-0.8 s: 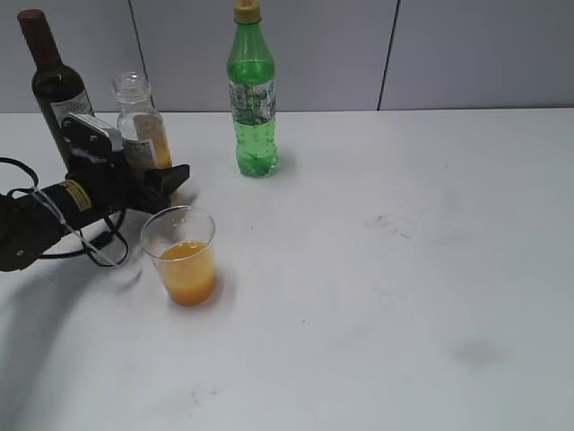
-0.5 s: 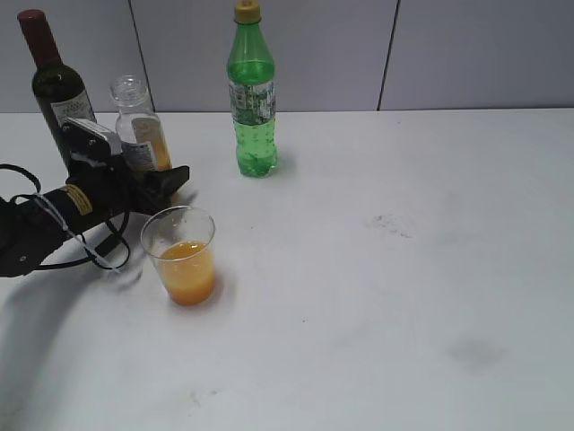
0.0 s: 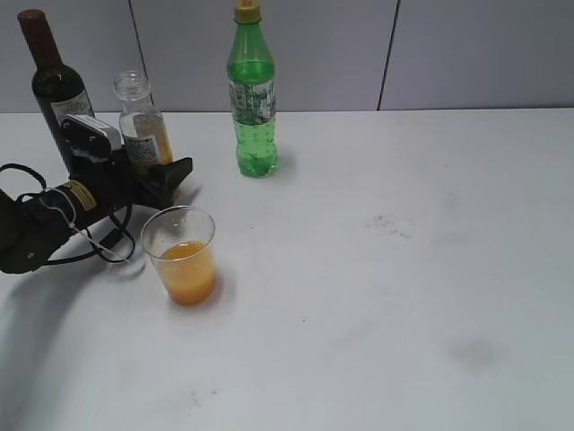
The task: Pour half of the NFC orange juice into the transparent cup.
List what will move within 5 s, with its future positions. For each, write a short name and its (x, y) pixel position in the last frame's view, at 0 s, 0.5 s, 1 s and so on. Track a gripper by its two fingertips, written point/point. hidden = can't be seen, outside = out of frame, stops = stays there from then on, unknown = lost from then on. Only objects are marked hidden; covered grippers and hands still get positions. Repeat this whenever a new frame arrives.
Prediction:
robot's left gripper: (164, 148)/(193, 164) (161, 139)/(193, 157) (148, 106)/(186, 128) (130, 42)/(174, 65) outside outside stops

